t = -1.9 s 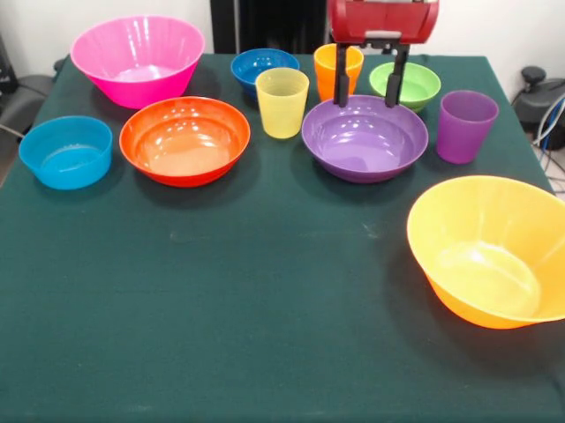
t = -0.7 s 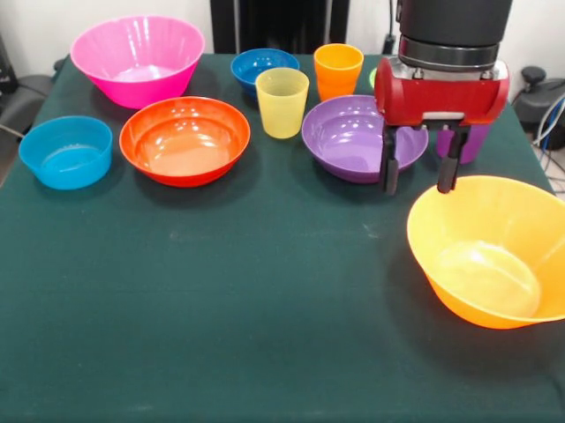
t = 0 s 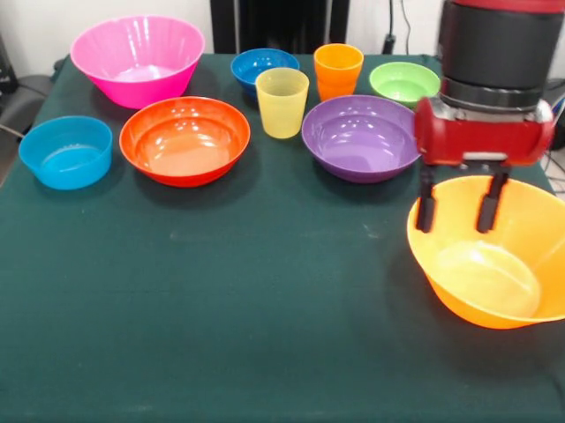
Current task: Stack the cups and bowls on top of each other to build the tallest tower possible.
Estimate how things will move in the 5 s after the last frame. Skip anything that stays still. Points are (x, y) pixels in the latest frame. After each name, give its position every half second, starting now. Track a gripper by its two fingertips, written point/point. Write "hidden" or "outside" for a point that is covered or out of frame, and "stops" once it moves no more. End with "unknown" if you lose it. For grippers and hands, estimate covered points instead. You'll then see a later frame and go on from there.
large yellow-orange bowl: (496, 252) (496, 252) (492, 254) (479, 262) (469, 268) (468, 270) (468, 270) (456, 275) (431, 279) stops
red robot gripper: (423, 231)/(483, 232) (475, 244)/(530, 245) (445, 274)/(496, 277) (423, 301)/(471, 306) (415, 315)/(463, 319) (425, 301)/(475, 305) (423, 286)/(475, 289) (382, 290)/(433, 295) (359, 296)/(408, 302) (361, 296)/(410, 301) (395, 282)/(446, 287)

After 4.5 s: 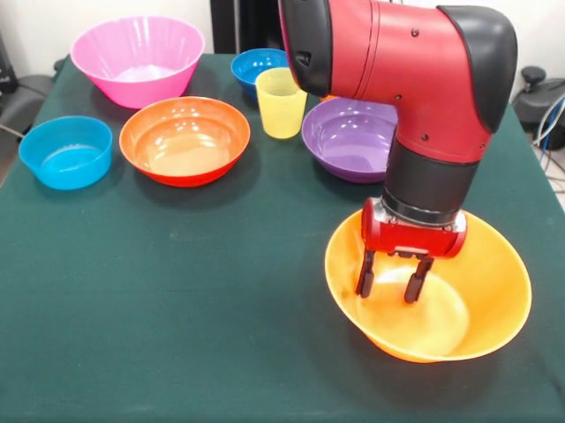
large yellow-orange bowl: (427, 280) (427, 280) (441, 280) (475, 278) (494, 274) (481, 272) (481, 272) (481, 272) (481, 272) (481, 272) (487, 275)
red robot gripper: (362, 296)/(411, 301) (399, 281)/(450, 285) (454, 277)/(506, 281) (513, 295)/(560, 299) (521, 312)/(563, 316) (506, 302)/(559, 308) (528, 249)/(563, 254) (563, 227)/(563, 234) (563, 256)/(563, 263) (544, 282)/(563, 288) (521, 298)/(558, 303)

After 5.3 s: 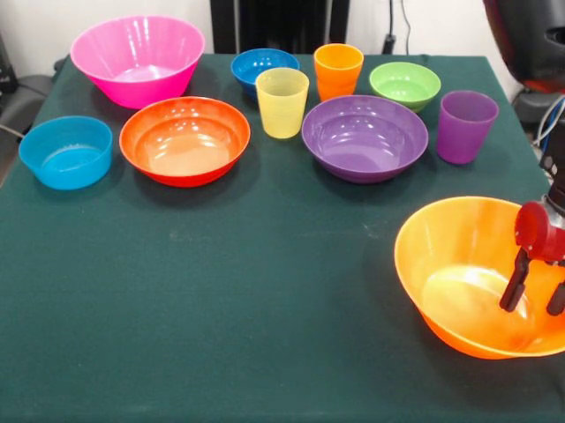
large yellow-orange bowl: (492, 278) (494, 278) (494, 278) (469, 312) (442, 320) (441, 323) (445, 330) (454, 342) (462, 350) (462, 350) (469, 350)
red robot gripper: (506, 309)/(553, 314) (501, 312)/(547, 316) (484, 318)/(533, 324) (385, 339)/(439, 349) (343, 350)/(395, 358) (341, 348)/(393, 356) (344, 335)/(395, 342) (353, 323)/(404, 330) (379, 312)/(432, 318) (404, 314)/(457, 319) (411, 342)/(462, 346)

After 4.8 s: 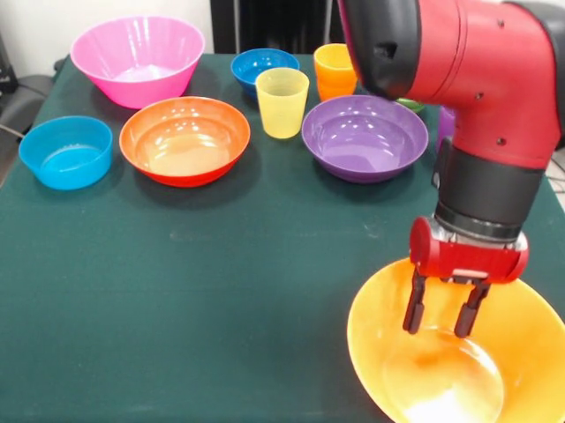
large yellow-orange bowl: (462, 350) (481, 348) (476, 330) (465, 300) (464, 299) (458, 301) (429, 297) (392, 289) (373, 288) stops
red robot gripper: (410, 332)/(461, 337) (412, 354)/(462, 358) (405, 329)/(455, 336) (397, 300)/(445, 307) (396, 299)/(444, 306) (383, 302)/(427, 309) (348, 292)/(388, 300) (308, 277)/(347, 287) (301, 268)/(342, 280) (357, 254)/(404, 266) (418, 248)/(472, 259)

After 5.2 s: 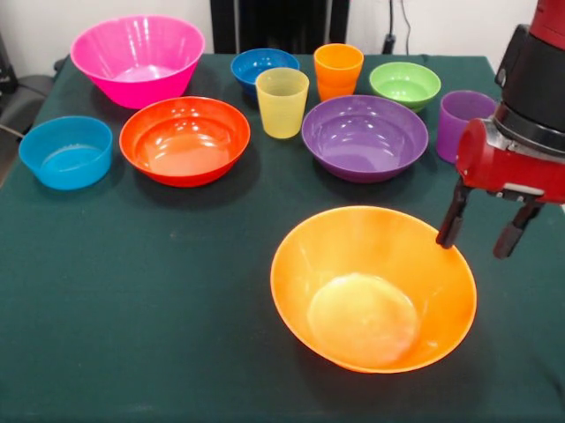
large yellow-orange bowl: (373, 289) (373, 289) (378, 289) (398, 287) (395, 289) (381, 286) (378, 286) (382, 293) (386, 298) (402, 301) (433, 272)
red robot gripper: (442, 246)/(500, 256) (450, 270)/(504, 278) (462, 291)/(511, 297) (468, 296)/(514, 301) (467, 295)/(511, 301) (458, 296)/(501, 304) (453, 297)/(491, 304) (459, 298)/(481, 302) (462, 300)/(480, 302) (480, 299)/(499, 301) (509, 272)/(530, 275)

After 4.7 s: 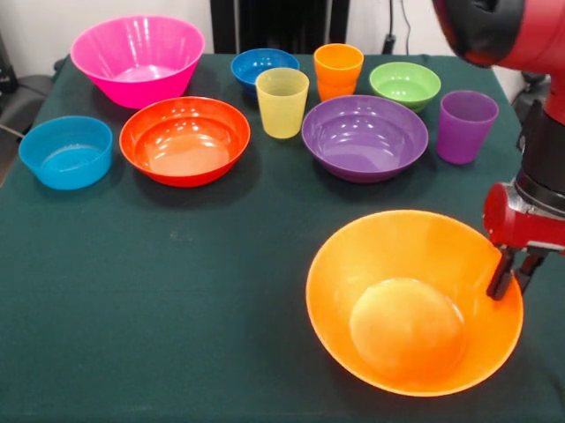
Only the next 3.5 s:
large yellow-orange bowl: (414, 302) (446, 252) (440, 254) (450, 232) (485, 195) (538, 160) (558, 134) (555, 147)
red robot gripper: (493, 298)/(513, 300) (519, 256)/(542, 259) (497, 249)/(520, 254) (498, 220)/(512, 225) (520, 177)/(527, 181) (555, 140)/(556, 141) (563, 122)/(563, 123) (563, 134)/(563, 134)

